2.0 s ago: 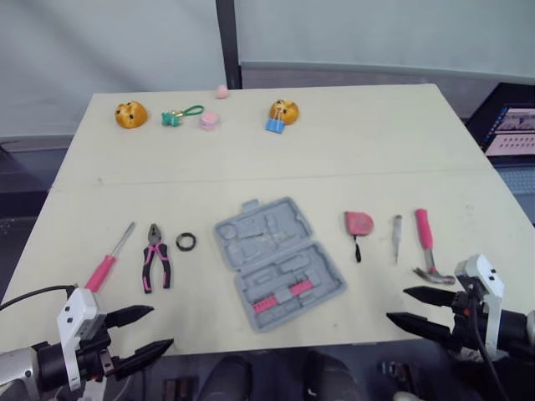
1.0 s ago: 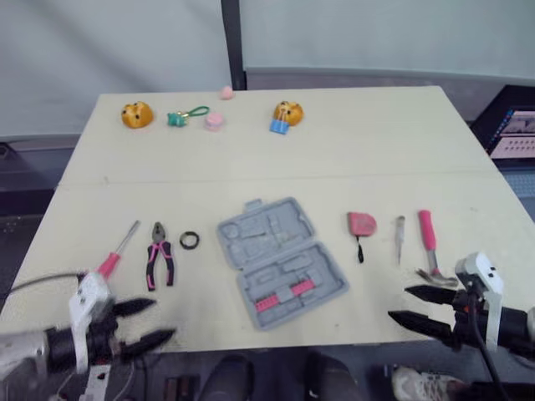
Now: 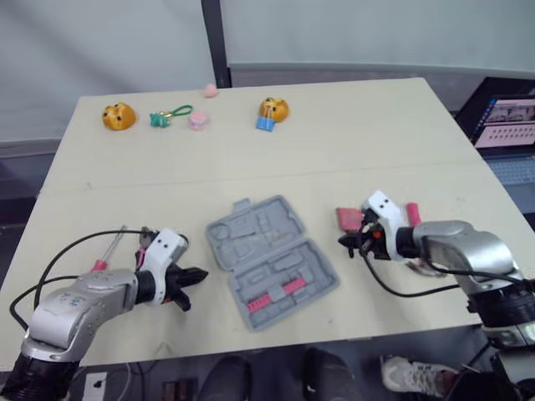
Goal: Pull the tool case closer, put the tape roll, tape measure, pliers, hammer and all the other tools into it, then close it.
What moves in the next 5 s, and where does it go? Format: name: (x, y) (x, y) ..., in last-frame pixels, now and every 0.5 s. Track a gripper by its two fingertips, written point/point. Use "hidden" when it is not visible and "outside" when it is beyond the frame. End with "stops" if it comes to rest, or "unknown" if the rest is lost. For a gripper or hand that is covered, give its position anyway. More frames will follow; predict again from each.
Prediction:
grey plastic tool case: (271, 261) (269, 261) (267, 261) (270, 268) (269, 280) (269, 296) (272, 306) (273, 306) (275, 306) stops
left gripper: (208, 272)/(208, 274) (227, 282)/(227, 283) (230, 278)/(230, 280) (232, 274)/(232, 276) (229, 280)/(229, 282) (225, 294)/(225, 296) (227, 301)/(227, 302) (223, 300)/(223, 302) (203, 299)/(203, 300) (145, 306)/(146, 308) (114, 312)/(129, 324)
right gripper: (338, 240)/(338, 241) (324, 234)/(324, 236) (308, 234)/(308, 236) (304, 245)/(304, 247) (308, 265)/(308, 267) (308, 283)/(308, 285) (312, 294)/(312, 296) (316, 293)/(316, 295) (335, 290)/(335, 291) (369, 301)/(369, 302) (382, 302)/(377, 314)

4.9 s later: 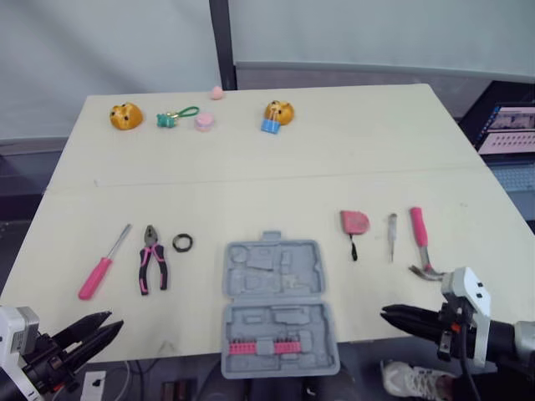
black tape roll: (182, 242) (182, 242) (175, 246) (176, 245) (177, 244) (179, 244) (180, 243) (182, 243) (186, 240) (193, 235) (212, 238)
left gripper: (111, 312)/(124, 322) (125, 309)/(150, 333) (159, 282)/(181, 312) (165, 263)/(185, 292) (171, 245)/(190, 273) (175, 239)/(191, 263) (178, 241)/(191, 260) (181, 242)/(191, 256) (186, 239)/(194, 250) (192, 231)/(200, 241) (211, 234)/(218, 243)
right gripper: (382, 308)/(380, 314) (380, 277)/(364, 314) (385, 267)/(365, 307) (389, 274)/(369, 317) (394, 282)/(374, 326) (396, 285)/(375, 330) (397, 286)/(374, 330) (397, 287)/(373, 331) (393, 286)/(370, 330) (387, 284)/(365, 329) (395, 282)/(372, 327)

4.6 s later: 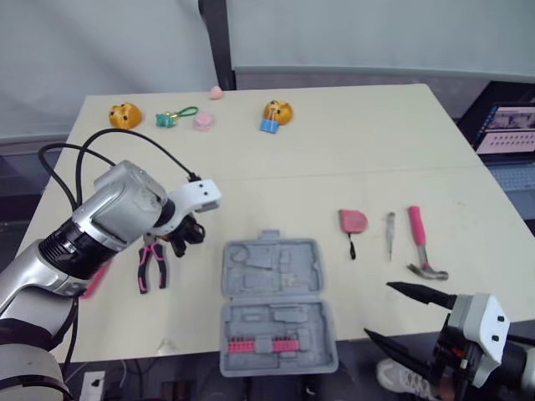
black tape roll: (195, 234) (216, 239) (237, 245) (239, 249) (239, 249) (238, 251) (237, 253) stops
left gripper: (193, 230)/(201, 239) (215, 235)/(222, 244) (237, 241)/(244, 249) (239, 246)/(247, 253) (239, 246)/(247, 253) (240, 248)/(247, 257) (241, 252)/(249, 263) (233, 247)/(241, 261) (218, 238)/(227, 254) (215, 236)/(222, 252) (229, 241)/(233, 255)
right gripper: (386, 283)/(364, 328) (398, 282)/(374, 327) (409, 281)/(385, 325) (411, 283)/(387, 326) (412, 285)/(388, 328) (412, 285)/(388, 328) (413, 285)/(388, 328) (413, 282)/(388, 325) (414, 276)/(388, 319) (413, 272)/(388, 314) (414, 268)/(387, 311)

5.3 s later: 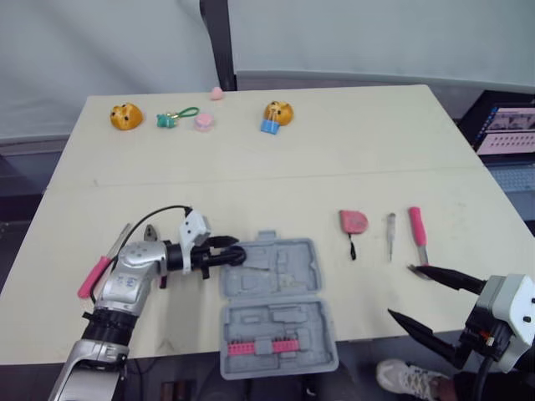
black tape roll: (236, 256) (236, 256) (235, 256) (235, 256) (233, 257) (231, 258) (229, 259) (228, 259) (227, 259) stops
pink tape measure: (353, 222) (353, 222) (352, 223) (352, 224) (350, 223) (347, 223) (345, 222) (345, 222) (344, 221) stops
left gripper: (239, 241)/(243, 256) (239, 244)/(244, 256) (239, 244)/(244, 256) (239, 243)/(243, 256) (203, 281)/(207, 295) (166, 319)/(172, 333) (145, 337)/(152, 354) (184, 274)/(195, 305) (209, 237)/(224, 276) (213, 239)/(228, 278) (216, 240)/(233, 279)
right gripper: (415, 267)/(388, 309) (413, 268)/(386, 310) (413, 266)/(386, 308) (413, 265)/(386, 307) (409, 280)/(385, 320) (406, 295)/(383, 333) (402, 300)/(380, 335) (400, 267)/(369, 291) (389, 246)/(355, 261) (368, 243)/(337, 252) (350, 240)/(323, 243)

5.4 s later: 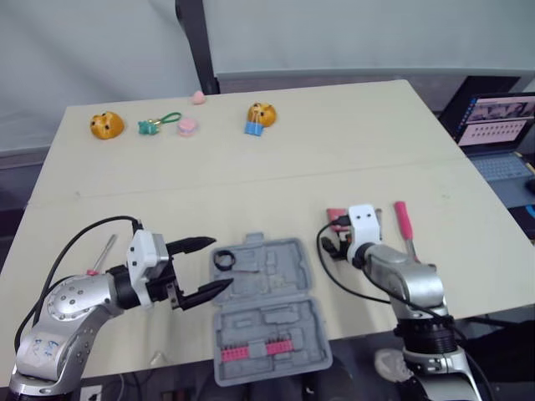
pink tape measure: (341, 221) (341, 221) (344, 247) (346, 273) (346, 282) (345, 292) (348, 293) stops
left gripper: (217, 240)/(234, 279) (220, 239)/(237, 278) (223, 246)/(237, 287) (226, 253)/(237, 296) (225, 256)/(237, 299) (224, 258)/(236, 302) (216, 271)/(223, 320) (208, 284)/(211, 338) (203, 292)/(205, 350) (202, 288)/(206, 346) (202, 288)/(208, 344)
right gripper: (348, 238)/(323, 239) (338, 240)/(332, 240) (347, 268)/(341, 269) (356, 296)/(349, 297) (353, 306)/(346, 307) (350, 316)/(344, 317) (369, 308)/(359, 322) (388, 300)/(375, 328) (391, 282)/(379, 320) (370, 271)/(366, 310) (356, 274)/(358, 312)

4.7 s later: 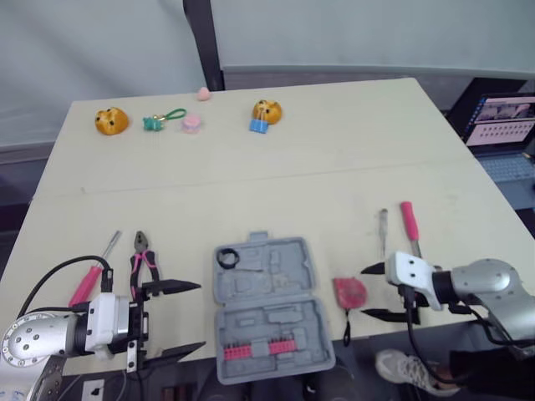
black tape roll: (227, 258) (229, 257) (229, 257) (228, 257) (228, 258) (225, 259) (224, 260) (219, 261) stops
pink tape measure: (349, 293) (351, 293) (351, 293) (349, 292) (348, 284) (348, 258) (317, 250) (298, 250) (292, 251) (289, 252) (287, 249)
left gripper: (201, 286)/(206, 343) (202, 289)/(209, 345) (204, 287)/(211, 343) (204, 287)/(213, 342) (204, 284)/(212, 339) (198, 275)/(207, 325) (179, 271)/(190, 317) (175, 271)/(186, 316) (176, 273)/(188, 318) (178, 276)/(189, 321) (183, 276)/(194, 322)
right gripper: (360, 272)/(360, 311) (353, 275)/(356, 312) (349, 277)/(352, 313) (344, 276)/(346, 311) (345, 270)/(344, 300) (346, 247)/(344, 273) (318, 240)/(316, 266) (298, 239)/(297, 265) (292, 239)/(291, 265) (289, 240)/(287, 266) (287, 236)/(285, 262)

